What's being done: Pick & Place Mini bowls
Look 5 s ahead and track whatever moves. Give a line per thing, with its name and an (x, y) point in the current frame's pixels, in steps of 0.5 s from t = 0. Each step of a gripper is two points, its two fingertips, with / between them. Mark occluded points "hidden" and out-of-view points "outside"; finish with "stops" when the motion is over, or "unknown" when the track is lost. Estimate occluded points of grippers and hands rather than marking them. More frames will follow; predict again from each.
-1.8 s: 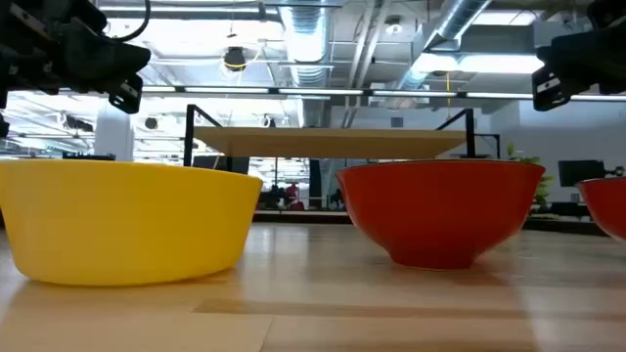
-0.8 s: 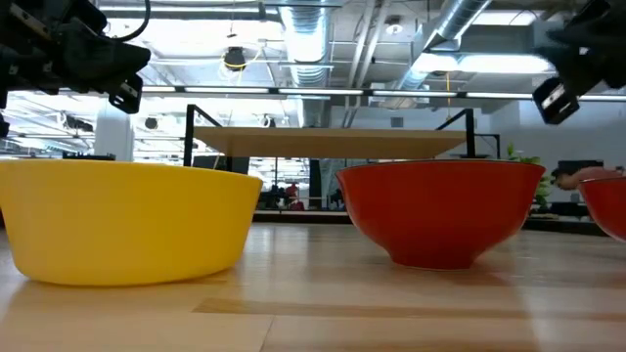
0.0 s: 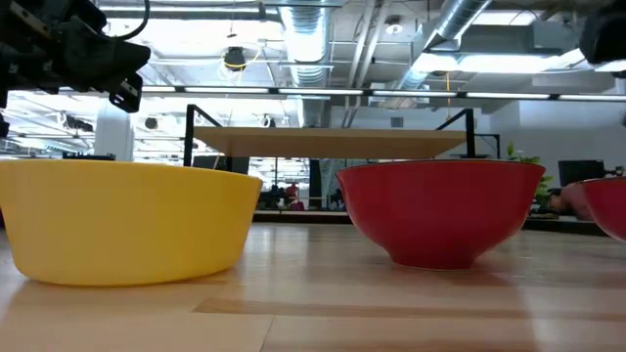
small red bowl with patterned interior: (620, 209) (620, 209) (620, 209) (620, 209) (620, 209) (620, 209) (583, 153) (546, 96) (462, 58) (337, 49) (282, 34)
robot's left gripper: (149, 54)/(148, 53) (149, 47)/(148, 46) (149, 44)/(148, 43) (149, 35)/(148, 33) (149, 32)/(148, 30) (149, 31)/(148, 29) (149, 28)/(147, 26) (154, 41)/(150, 34) (165, 25)/(149, 1) outside outside
robot's right gripper: outside outside outside outside outside outside outside (622, 140)/(622, 140) (455, 89)/(455, 90) (353, 64)/(353, 64) (313, 39)/(313, 39)

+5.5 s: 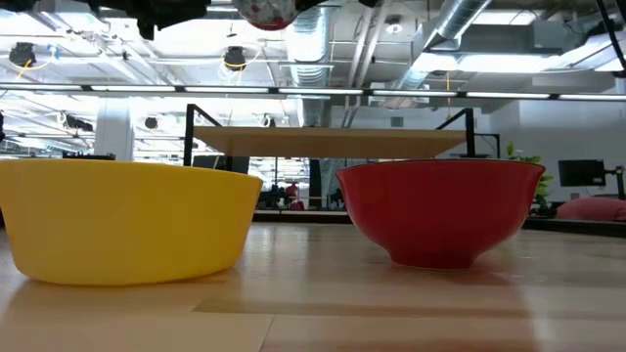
small red bowl with patterned interior: (268, 3) (259, 3) (250, 3) (242, 3) (233, 7) (228, 5) (228, 6) (229, 10) (249, 19) (264, 36) (266, 57)
robot's left gripper: (209, 9)/outside (206, 6)/outside (210, 1)/outside (217, 7)/outside (217, 8)/(220, 5) (216, 9)/(217, 7) (218, 7)/(219, 7) (218, 15)/(218, 15) (241, 31)/(242, 30) (265, 74)/(266, 73) (260, 71)/(261, 71)
robot's right gripper: (298, 5)/(298, 5) (286, 6)/(286, 6) (284, 2)/(284, 2) (272, 1)/(272, 1) (267, 0)/(268, 1) outside outside outside outside (402, 17)/(417, 13) (452, 19)/(459, 20)

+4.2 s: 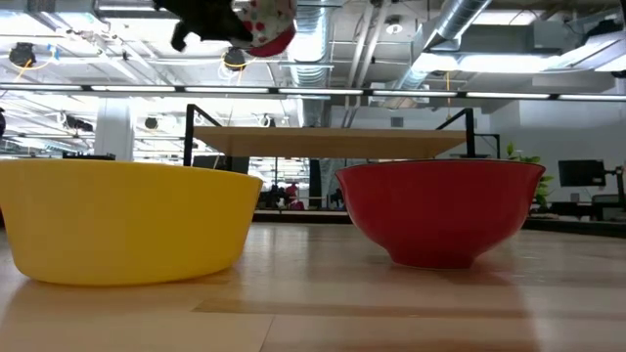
small red bowl with patterned interior: (262, 23) (265, 44) (267, 65) (267, 83) (265, 99) (265, 101) (265, 100) (274, 81) (282, 87) (274, 97) (278, 105)
robot's left gripper: (253, 40)/(254, 40) (269, 74)/(270, 73) (254, 76)/(255, 75) (244, 102)/(244, 102) (244, 114)/(245, 113) (244, 113)/(245, 112) (244, 113)/(245, 112) (254, 96)/(254, 96) (265, 102)/(266, 101) (250, 106)/(251, 105) (250, 111)/(251, 111)
robot's right gripper: (378, 2)/(396, 1) (425, 31)/(439, 26) (460, 2)/(463, 3) (486, 5)/(486, 5) (493, 17)/(493, 18) (501, 20)/(501, 20) (523, 3)/(522, 4) (516, 14)/(516, 15) stops

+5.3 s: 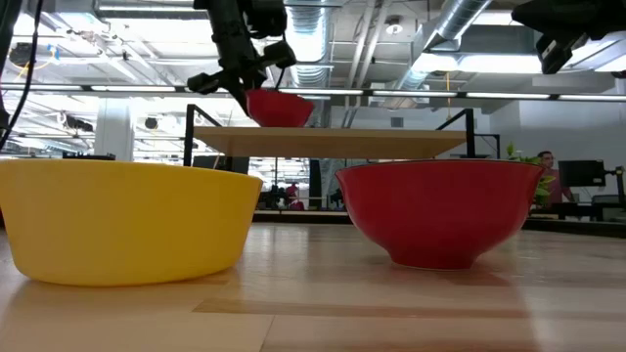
robot's left gripper: (252, 119)/(254, 119) (247, 124)/(249, 124) (246, 125)/(254, 123) (238, 90)/(248, 85) (256, 21)/(263, 11) outside outside outside outside stops
robot's right gripper: (514, 16)/(514, 17) (515, 17)/(514, 18) (515, 17)/(514, 18) (515, 17)/(514, 18) (514, 17)/(514, 18) (514, 15)/(514, 16) outside (515, 32)/(515, 32) (506, 109)/(507, 109) (519, 141)/(544, 152) (507, 178)/(547, 188)

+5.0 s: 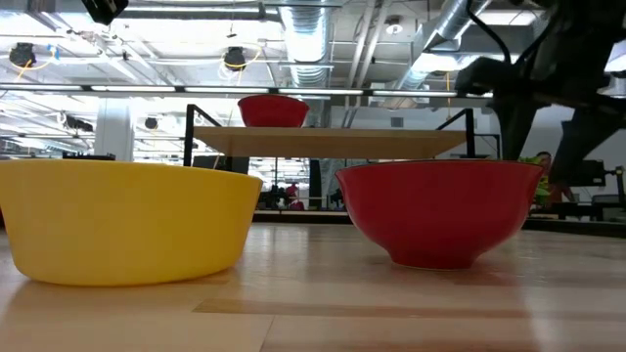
small red bowl with white interior: hidden hidden hidden hidden hidden (401, 103) (352, 21) (338, 6) (315, 0) (286, 0) (279, 0)
robot's right gripper: (507, 178)/(547, 188) (490, 198)/(526, 210) (482, 212)/(512, 225) (500, 219)/(502, 220) (503, 216)/(504, 216) (422, 120)/(422, 120) (370, 23)/(370, 23) outside outside outside outside

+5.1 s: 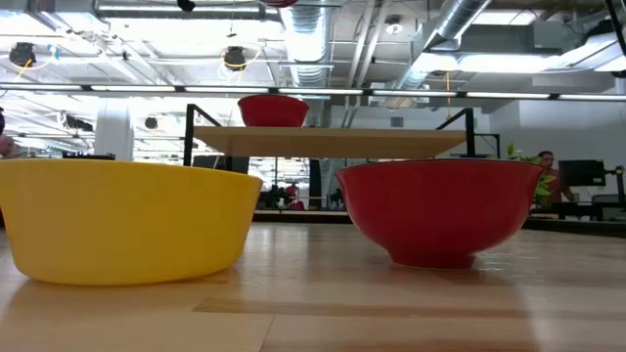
small red bowl with white interior: (279, 0) (276, 0) (274, 0) (273, 0) (272, 0) (267, 0) (262, 0) (260, 1) (267, 16) (275, 35) (284, 54)
robot's left gripper: outside outside outside outside outside outside outside outside (252, 11)/(252, 10) (261, 43)/(262, 43) (265, 69)/(266, 68)
robot's right gripper: outside outside outside outside outside outside outside outside (416, 4)/(416, 4) (430, 25)/(430, 25) (418, 0)/(418, 0)

